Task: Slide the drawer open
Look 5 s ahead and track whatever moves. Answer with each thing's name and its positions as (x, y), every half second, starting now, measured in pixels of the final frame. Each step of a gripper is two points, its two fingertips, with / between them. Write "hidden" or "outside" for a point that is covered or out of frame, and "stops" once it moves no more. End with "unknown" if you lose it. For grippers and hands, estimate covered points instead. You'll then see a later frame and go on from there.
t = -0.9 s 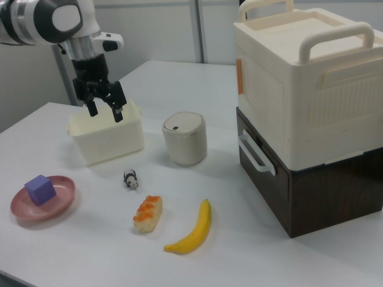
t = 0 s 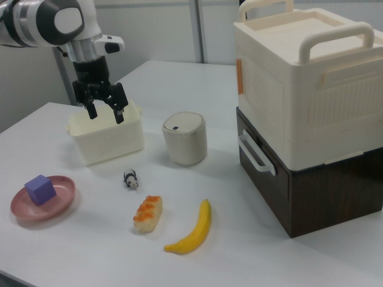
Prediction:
gripper: (120, 122)/(96, 118) (123, 124)/(97, 122) (131, 123)/(103, 121) (162, 126)/(132, 127) (200, 134)/(168, 140) (231, 138)/(200, 150) (245, 144)/(216, 157) (253, 146)/(227, 164) (254, 141)/(234, 159) (252, 145)/(238, 158) (255, 148)/(240, 160)

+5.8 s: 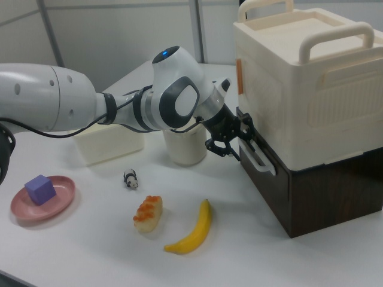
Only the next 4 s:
dark wooden drawer with white handle: (262, 155) (262, 155) (262, 155) (259, 157) (255, 159) (250, 161) (247, 163) stops
gripper: (253, 149)/(240, 159) (250, 153)/(246, 156) (251, 153)/(247, 156) (245, 155)/(241, 158) (222, 161)/(219, 164) (217, 153)/(202, 166) (177, 139)/(151, 154) (139, 126)/(111, 130) (127, 121)/(102, 117)

